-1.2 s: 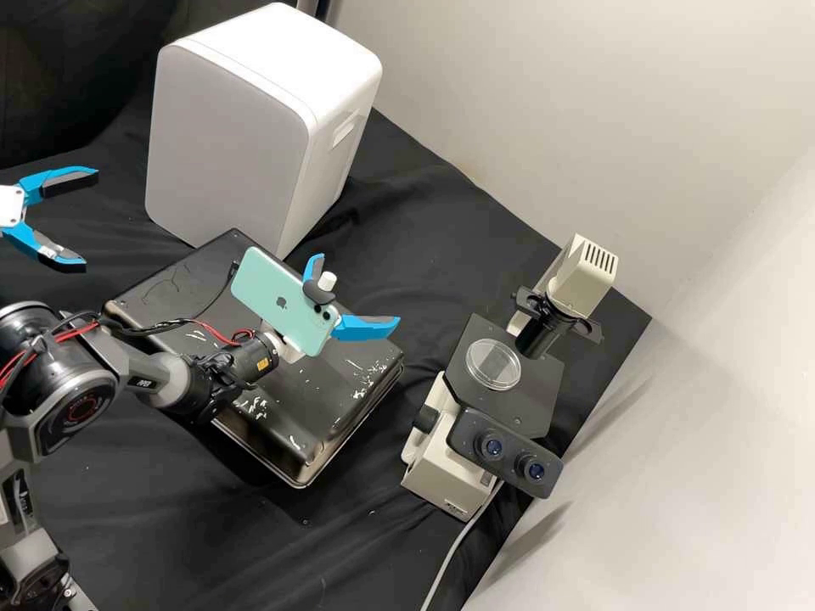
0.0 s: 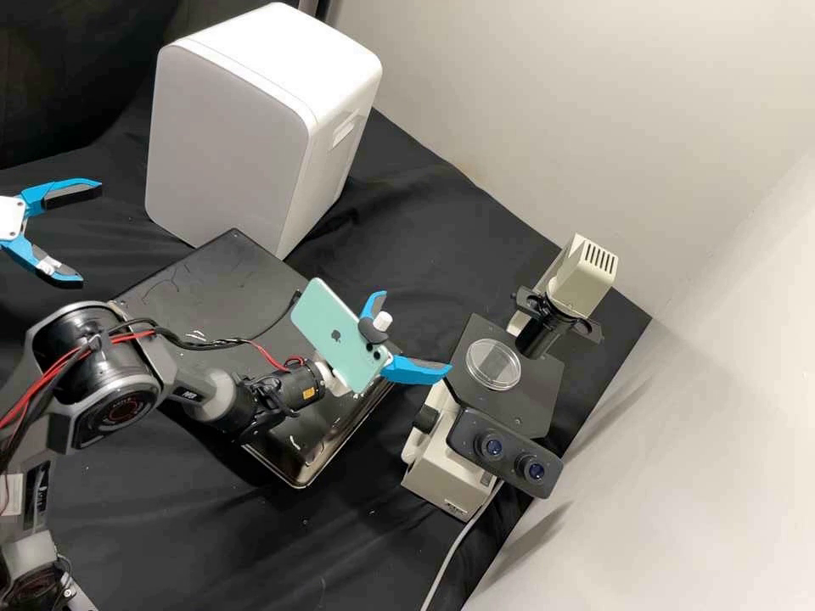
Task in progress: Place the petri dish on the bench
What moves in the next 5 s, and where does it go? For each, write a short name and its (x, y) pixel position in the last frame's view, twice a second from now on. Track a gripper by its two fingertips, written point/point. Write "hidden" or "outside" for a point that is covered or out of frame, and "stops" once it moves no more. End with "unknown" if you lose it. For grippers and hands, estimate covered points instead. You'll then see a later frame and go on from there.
clear round petri dish: (493, 364) (493, 364) (493, 364) (493, 364) (493, 364) (493, 364) (493, 361) (494, 358) (486, 355) (478, 353) (470, 350)
left gripper: (102, 186)/(84, 280) (105, 190)/(86, 284) (112, 210)/(90, 304) (113, 211)/(92, 305) (115, 214)/(96, 310) (118, 218)/(99, 314) (120, 221)/(101, 316) stops
right gripper: (386, 292)/(452, 368) (411, 297)/(475, 375) (432, 317)/(493, 394) (450, 325)/(510, 404) (461, 320)/(522, 399) (472, 316)/(534, 394) (474, 313)/(535, 388) (476, 309)/(536, 382) (472, 310)/(528, 377) (468, 310)/(520, 372) (464, 311)/(511, 367)

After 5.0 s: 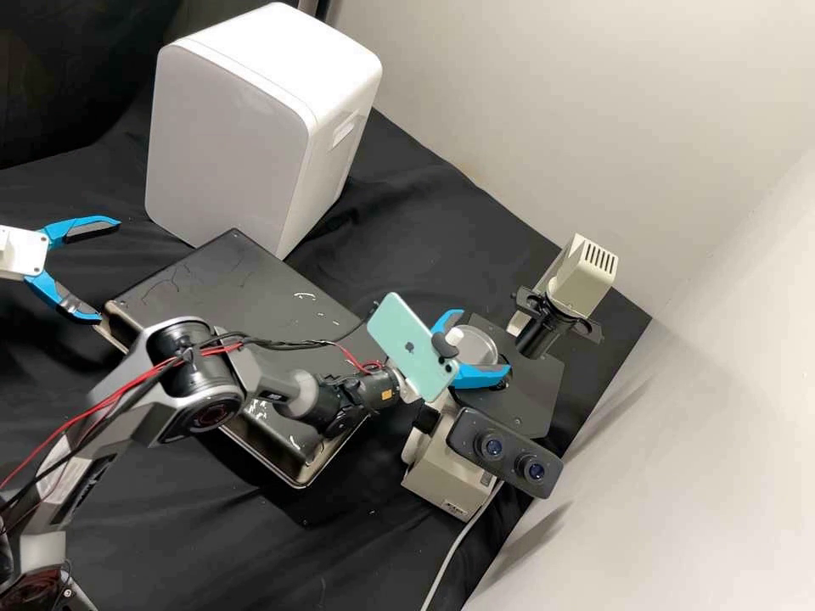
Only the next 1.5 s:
clear round petri dish: (470, 350) (406, 328) (343, 300) (320, 292)
right gripper: (463, 311)/(511, 367) (397, 289)/(448, 346) (329, 261)/(387, 313) (303, 253)/(364, 302)

